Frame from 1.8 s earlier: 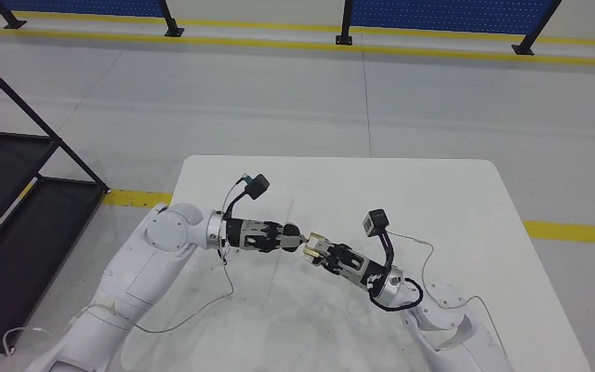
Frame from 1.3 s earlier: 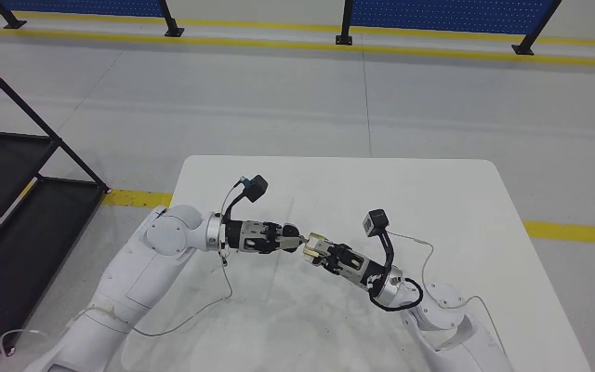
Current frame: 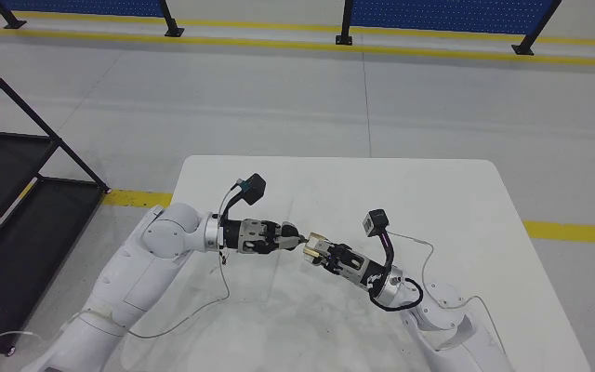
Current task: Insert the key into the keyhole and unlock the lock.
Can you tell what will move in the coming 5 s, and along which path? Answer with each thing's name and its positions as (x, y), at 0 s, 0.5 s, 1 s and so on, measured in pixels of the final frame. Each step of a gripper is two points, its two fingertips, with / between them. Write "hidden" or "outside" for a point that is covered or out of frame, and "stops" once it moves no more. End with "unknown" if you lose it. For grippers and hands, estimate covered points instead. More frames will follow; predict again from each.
left gripper: (300, 241)/(297, 234) (300, 240)/(297, 233) (300, 239)/(297, 232) (299, 239)/(297, 229) (297, 241)/(296, 225) (295, 242)/(294, 221) (293, 245)/(293, 219) (292, 249)/(296, 218) (300, 255)/(308, 220) (302, 249)/(308, 219) (306, 243)/(307, 229)

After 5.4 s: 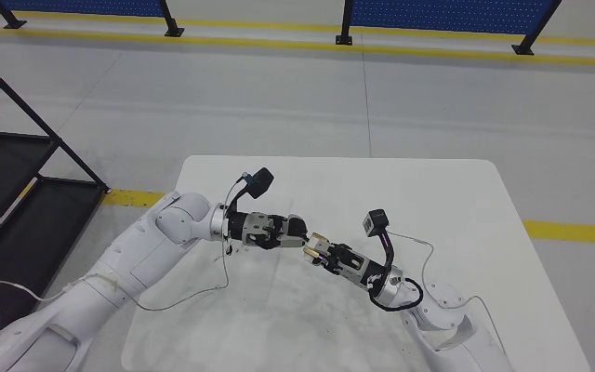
left gripper: (306, 243)/(306, 232) (306, 238)/(304, 233) (307, 239)/(304, 235) (308, 241)/(305, 236) (308, 240)/(306, 236) (309, 239)/(306, 235) (305, 239)/(302, 235) (295, 243)/(295, 230) (274, 258)/(279, 207) (254, 254)/(260, 202) (246, 253)/(252, 201)

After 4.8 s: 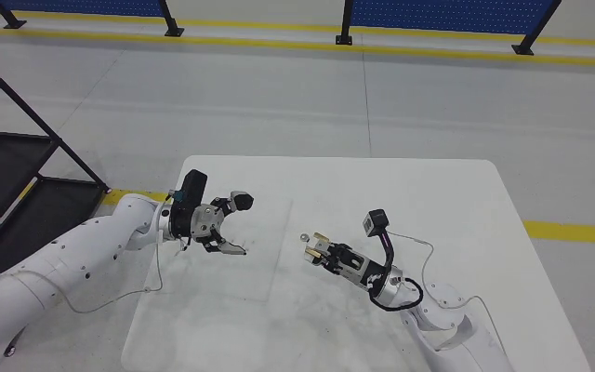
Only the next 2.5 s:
brass padlock: (320, 248) (304, 266) (306, 257) (311, 256) (309, 257) (297, 261)
small silver key: (306, 239) (290, 261) (295, 251) (301, 252) (305, 257) (306, 271)
right gripper: (310, 240)/(305, 255) (297, 260)/(292, 274) (298, 250)/(297, 262) (303, 251)/(304, 262) (303, 245)/(318, 251) (299, 227)/(340, 226)

